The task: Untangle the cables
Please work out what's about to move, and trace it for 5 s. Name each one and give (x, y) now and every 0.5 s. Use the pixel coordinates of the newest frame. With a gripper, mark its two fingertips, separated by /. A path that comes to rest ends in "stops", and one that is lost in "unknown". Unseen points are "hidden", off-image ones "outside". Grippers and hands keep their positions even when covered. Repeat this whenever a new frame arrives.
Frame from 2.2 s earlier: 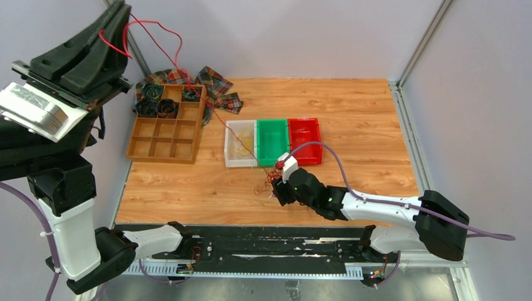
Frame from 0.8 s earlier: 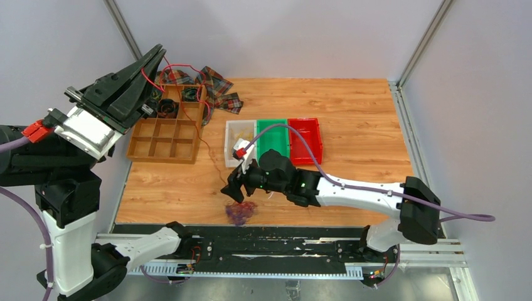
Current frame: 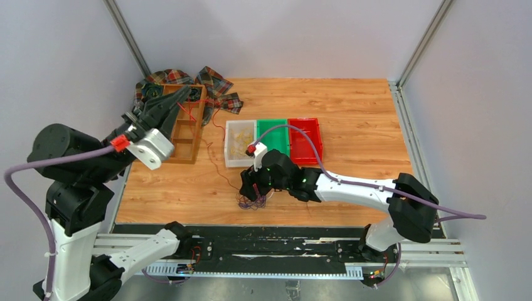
red cable: (226, 166) (235, 188) (244, 195) (251, 195) (252, 192) (243, 191) (229, 188) stops
purple cable: (252, 200) (252, 199) (252, 199) (252, 199) (254, 199) (246, 200) (235, 201) (241, 199) (240, 197) (240, 195) (234, 199)
purple cable: (252, 201) (252, 201) (252, 200) (252, 200) (254, 200) (246, 202) (236, 203) (241, 201) (240, 199) (239, 198) (234, 201)
robot's left gripper: (191, 86)/(191, 86) (186, 120)/(186, 120) (201, 165)/(202, 183) (232, 182)/(228, 203) (233, 191)/(230, 204) (230, 189)/(230, 189) (231, 178)/(231, 178) (229, 178)/(229, 178) (230, 178)/(230, 178) (228, 171)/(228, 171) (225, 170)/(225, 170)
robot's right gripper: (240, 191)/(252, 180) (255, 186)/(264, 180) (255, 185)/(256, 185) (256, 185)/(256, 185) (257, 184)/(257, 184) (257, 182)/(263, 179) (241, 188)/(246, 180) (233, 182)/(238, 175) (231, 176)/(237, 171) (234, 180)/(237, 177) (249, 179)/(259, 169)

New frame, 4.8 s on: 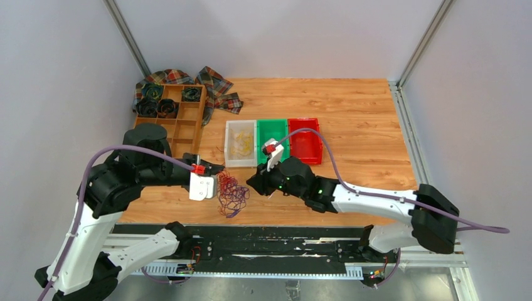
red cable: (229, 186) (232, 185) (228, 187) (228, 178) (235, 180) (243, 183) (245, 183) (247, 180) (250, 179) (253, 177) (251, 175)
purple cable: (234, 200) (236, 198) (231, 199) (230, 190) (244, 194) (258, 200) (264, 201) (269, 191) (274, 187) (282, 182) (278, 182)
purple cable: (234, 201) (236, 200) (231, 201) (230, 192) (244, 196) (258, 201) (264, 202) (269, 193) (274, 189) (282, 184) (278, 184)
robot's left gripper: (225, 168)/(225, 168) (226, 170)/(226, 170) (226, 169)/(226, 169) (228, 164)/(228, 164) (224, 147)/(224, 147) (221, 140)/(221, 140) (220, 146)/(220, 146) (220, 148)/(220, 149) (219, 151)/(219, 151) (215, 165)/(215, 165) (210, 164)/(210, 164)
robot's right gripper: (247, 181)/(251, 178) (239, 182)/(250, 168) (223, 181)/(234, 167) (221, 176)/(228, 168) (250, 187)/(255, 182) (258, 189)/(264, 183) (267, 190)/(277, 180) (273, 179)/(274, 178) (279, 177)/(281, 176) (286, 173)/(287, 173) (290, 168)/(292, 168)

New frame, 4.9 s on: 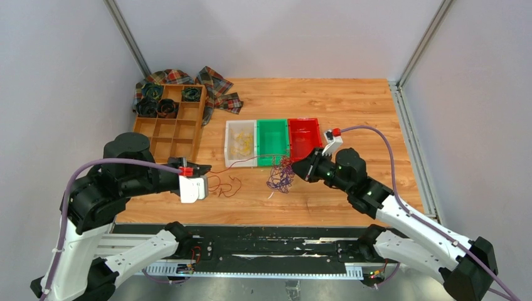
red cable: (253, 172) (247, 180) (211, 203) (222, 198) (224, 199) (222, 183) (223, 171) (240, 171) (252, 175) (257, 178) (260, 188)
purple cable: (280, 177) (273, 194) (207, 223) (228, 216) (230, 221) (232, 204) (238, 186) (264, 179) (280, 184) (282, 187) (279, 192)
purple cable: (280, 179) (273, 195) (207, 225) (228, 216) (230, 222) hidden (241, 183) (264, 180) (279, 185) (281, 188) (277, 193)
robot's left gripper: (212, 167)/(212, 167) (216, 156)/(216, 156) (214, 159)/(214, 159) (213, 156)/(213, 156) (219, 151)/(219, 151) (223, 134)/(223, 134) (207, 125)/(207, 125) (196, 124)/(196, 125) (181, 125)/(181, 125) (165, 116)/(165, 116) (191, 142)/(191, 142)
robot's right gripper: (289, 165)/(290, 165) (280, 183)/(287, 180) (260, 191)/(268, 182) (230, 198)/(236, 186) (223, 204)/(230, 194) (228, 206)/(243, 199) (237, 200)/(241, 199) (273, 188)/(273, 188) (304, 190)/(304, 190) (315, 192)/(315, 192) (298, 185)/(306, 185)

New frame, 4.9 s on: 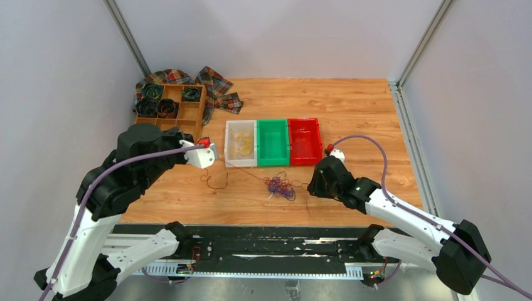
red cable: (259, 180) (261, 207) (264, 209) (265, 204) (266, 205) (266, 203) (271, 195) (263, 189) (253, 187) (250, 190) (248, 187)
purple cable: (281, 188) (273, 202) (272, 203) (272, 202) (269, 203) (272, 199) (277, 192) (271, 184) (253, 182) stops
purple cable: (279, 188) (271, 204) (270, 205) (270, 205) (269, 205) (270, 202) (273, 196) (269, 188) (253, 186) stops
robot's left gripper: (177, 129)/(177, 129) (207, 161)/(207, 161) (202, 169)/(203, 178) (220, 164)/(223, 184) (236, 169)/(236, 189) (249, 177)/(248, 189) (225, 186)/(225, 186) (216, 155)/(218, 173) (251, 158)/(251, 178) (254, 169)/(254, 169) (250, 162)/(250, 162)
robot's right gripper: (309, 187)/(315, 188) (277, 183)/(284, 180) (270, 196)/(273, 194) (263, 181)/(263, 181) (277, 199)/(281, 196) (287, 198)/(289, 197) (297, 177)/(298, 177) (287, 168)/(287, 168) (258, 167)/(259, 167) (254, 169)/(254, 168) (259, 167)/(269, 158)

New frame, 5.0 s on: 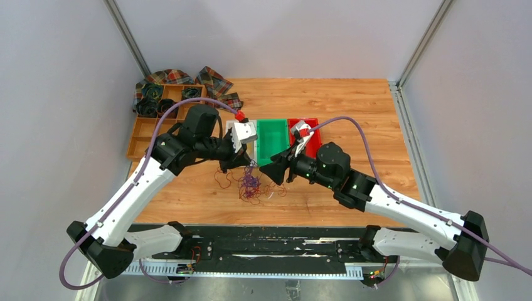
red cable: (249, 187) (248, 186) (248, 186) (244, 186) (237, 186) (234, 192) (235, 186) (234, 190) (237, 184) (237, 181) (231, 182)
purple cable: (250, 180) (251, 178) (250, 177) (252, 173) (250, 171) (238, 175) (242, 171) (242, 180) (251, 169) (252, 167) (241, 161)
purple cable: (250, 185) (251, 183) (250, 183) (252, 181) (250, 182) (239, 192) (243, 181) (244, 190) (253, 182) (254, 184) (241, 182)
robot's left gripper: (251, 162)/(251, 163) (251, 160)/(251, 160) (251, 162)/(251, 162) (248, 158)/(248, 158) (240, 151)/(240, 151) (235, 153)/(235, 153) (236, 153)/(236, 153) (238, 156)/(238, 156) (237, 156)/(237, 156) (237, 150)/(237, 150) (235, 136)/(235, 136)
robot's right gripper: (260, 167)/(269, 158) (254, 158)/(264, 151) (249, 149)/(259, 143) (273, 135)/(274, 135) (295, 128)/(296, 128) (279, 136)/(292, 130) (240, 159)/(253, 146) (238, 139)/(252, 130) (271, 124)/(274, 123) (267, 135)/(285, 127) (251, 180)/(260, 161)

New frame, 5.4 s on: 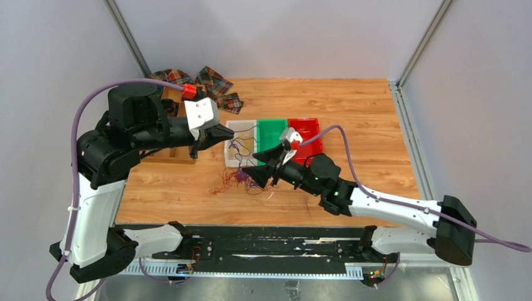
red cable: (234, 181) (238, 180) (245, 186) (238, 189) stops
purple cable: (244, 155) (241, 143) (231, 95) (225, 97) (262, 130) (296, 119) (306, 122) (303, 136) (303, 146) stops
purple cable: (246, 178) (235, 172) (248, 190) (236, 193) stops
robot's left gripper: (234, 135)/(234, 135) (234, 132)/(234, 132) (214, 100)/(215, 100) (218, 105)/(218, 105) (262, 123)/(262, 123) (301, 114)/(301, 114) (309, 112)/(309, 112) (303, 130)/(304, 133) (293, 122)/(300, 142) (235, 157)/(238, 178) (224, 175)/(223, 192)
robot's right gripper: (242, 168)/(251, 156) (223, 153)/(225, 150) (237, 163)/(239, 161) (251, 158)/(263, 148) (319, 131)/(338, 132) (341, 145)/(358, 150) (344, 150)/(360, 155) (345, 149)/(360, 154) (339, 149)/(355, 153) (301, 156)/(315, 155) (295, 158)/(303, 156)

